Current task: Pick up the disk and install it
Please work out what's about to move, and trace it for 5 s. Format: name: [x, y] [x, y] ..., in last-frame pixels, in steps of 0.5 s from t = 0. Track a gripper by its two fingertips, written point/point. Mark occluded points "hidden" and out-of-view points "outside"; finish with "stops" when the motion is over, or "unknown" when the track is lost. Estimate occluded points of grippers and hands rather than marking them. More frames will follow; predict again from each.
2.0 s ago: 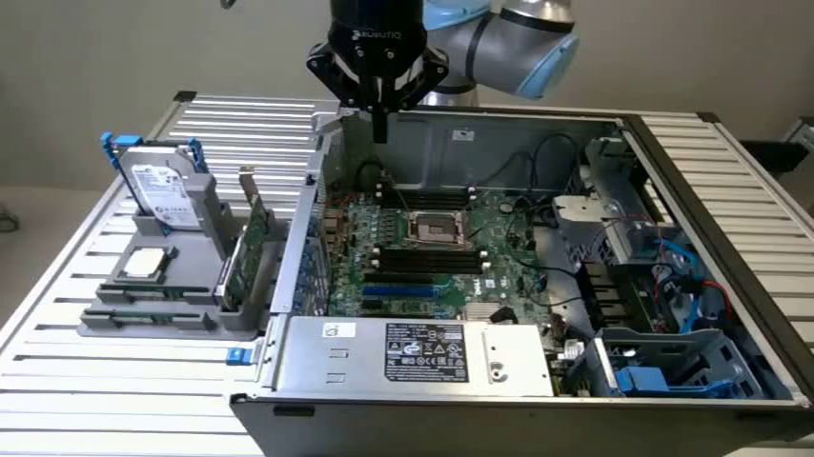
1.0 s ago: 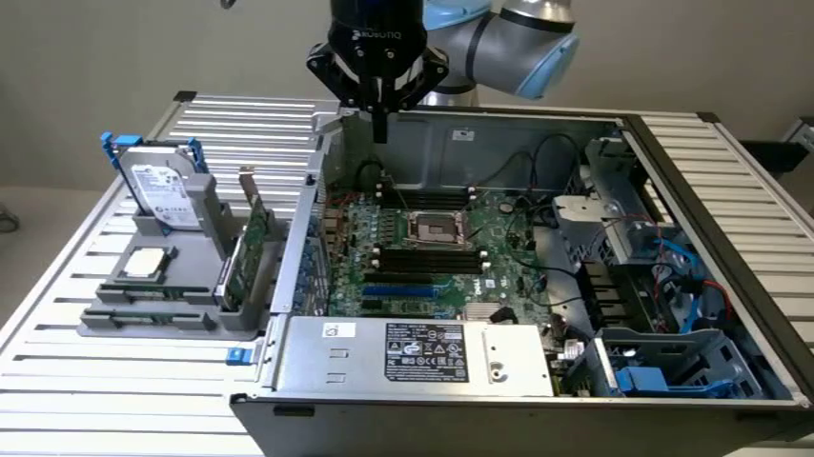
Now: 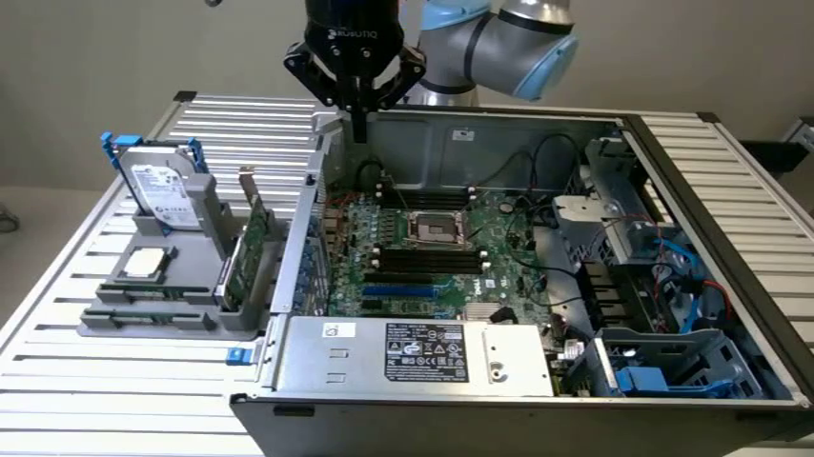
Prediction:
gripper: [361, 139]/[360, 139] [338, 138]/[337, 138] [314, 136]/[314, 136] [298, 129]/[298, 129] [286, 121]/[286, 121] [271, 114]/[271, 114] [254, 109]/[254, 109] [237, 106]/[236, 106] [219, 102]/[218, 101] [200, 98]/[199, 98] [181, 97]/[180, 97]

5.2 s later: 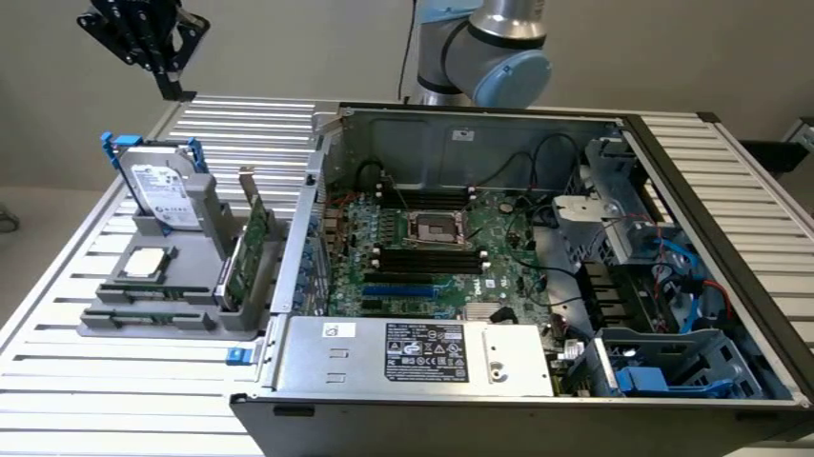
gripper: [173, 97]/[172, 97] [154, 96]/[153, 96] [135, 96]/[134, 96] [131, 96]/[131, 96] [127, 96]/[127, 96] [124, 96]/[123, 96] stops

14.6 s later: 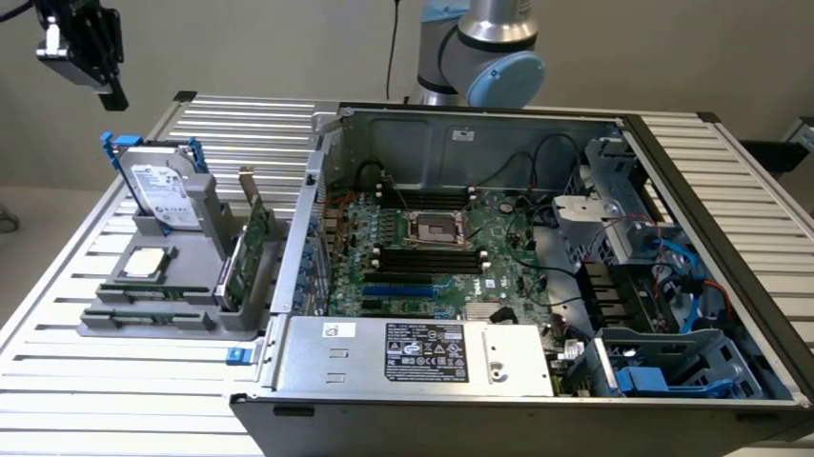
gripper: [118, 109]/[118, 109] [120, 107]/[117, 111] [122, 101]/[112, 116] [123, 100]/[108, 122] [122, 107]/[108, 129] [122, 114]/[109, 136] [123, 121]/[110, 144] [125, 127]/[113, 150] [127, 131]/[117, 154] [130, 135]/[120, 158] [133, 136]/[124, 159]

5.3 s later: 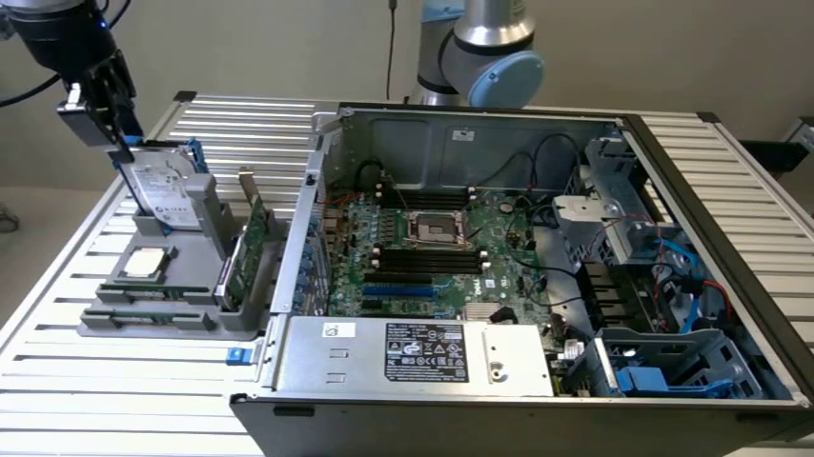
gripper: [134, 137]/[126, 161] [137, 142]/[129, 166] [140, 145]/[129, 169] [142, 147]/[130, 172] stops

